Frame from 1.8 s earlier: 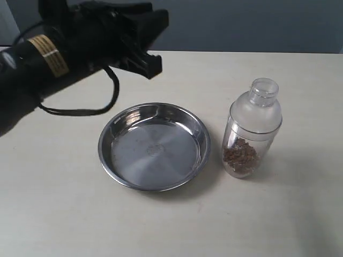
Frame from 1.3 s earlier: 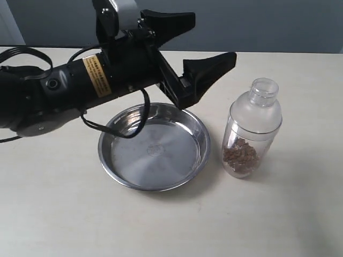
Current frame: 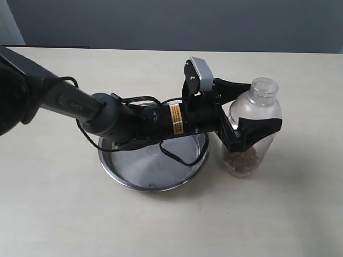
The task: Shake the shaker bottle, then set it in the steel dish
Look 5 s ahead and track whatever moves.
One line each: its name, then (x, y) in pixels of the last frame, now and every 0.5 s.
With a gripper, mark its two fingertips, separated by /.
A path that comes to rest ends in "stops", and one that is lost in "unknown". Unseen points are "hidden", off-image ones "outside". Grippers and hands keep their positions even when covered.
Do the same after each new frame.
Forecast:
clear plastic shaker bottle: (252, 129) (251, 127) (251, 127) (255, 125) (256, 122) (263, 84) (245, 4) (205, 11) (176, 24) (162, 45) (147, 41)
robot's left gripper: (249, 84)/(277, 115) (248, 102)/(274, 133) (242, 117)/(266, 146) (252, 113)/(280, 143) (251, 117)/(275, 142) (248, 113)/(274, 135) outside/(276, 11) (195, 27)/(233, 46) (155, 79)/(189, 94) (149, 47)/(186, 59) (143, 52)/(179, 61)

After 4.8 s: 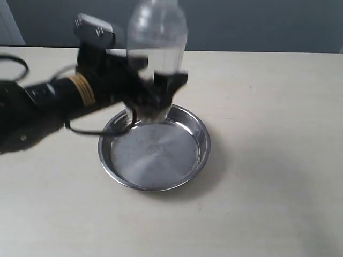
clear plastic shaker bottle: (154, 58) (143, 34) (153, 71) (158, 80) (152, 83) (155, 52) (166, 27) (165, 49) (172, 79) (177, 63) (177, 44)
robot's left gripper: (143, 65)/(179, 77) (107, 27)/(148, 31) (125, 69)/(162, 75) (142, 86)/(178, 101) (132, 84)/(169, 95) (139, 84)/(175, 98) (152, 75)/(189, 93) (157, 75)/(193, 94) (155, 22)/(198, 37) (170, 56)/(208, 73) (165, 100)/(198, 116)

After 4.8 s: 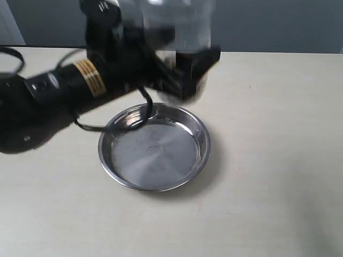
clear plastic shaker bottle: (178, 37) (177, 53) (175, 68) (175, 64) (174, 39) (171, 50) (171, 73) (174, 59) (174, 56) (172, 25) (170, 19)
robot's left gripper: (169, 21)/(211, 36) (165, 76)/(201, 93) (164, 31)/(205, 47) (156, 24)/(199, 38) (163, 73)/(199, 91) (160, 56)/(198, 75) (151, 55)/(190, 73) (163, 22)/(205, 36) (164, 52)/(203, 65) (157, 81)/(193, 97) (154, 89)/(189, 104)

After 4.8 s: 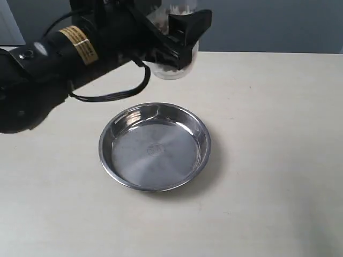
clear plastic shaker bottle: (171, 17) (167, 22) (163, 27) (169, 75) (173, 93) (166, 100) (157, 108) (156, 110) (159, 112) (158, 114) (152, 116)
robot's left gripper: (157, 6)/(202, 20) (155, 81)/(191, 97) (149, 16)/(193, 31) (158, 25)/(200, 41) (166, 91)/(199, 106) (151, 93)/(185, 110) (140, 102)/(174, 114) (142, 106)/(175, 118) (146, 107)/(178, 122) (142, 102)/(180, 120) (137, 87)/(178, 105)

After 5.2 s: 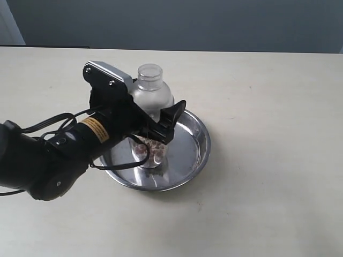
robot's left gripper: (134, 78)/(176, 95) (116, 33)/(146, 45) outside outside outside outside outside outside stops

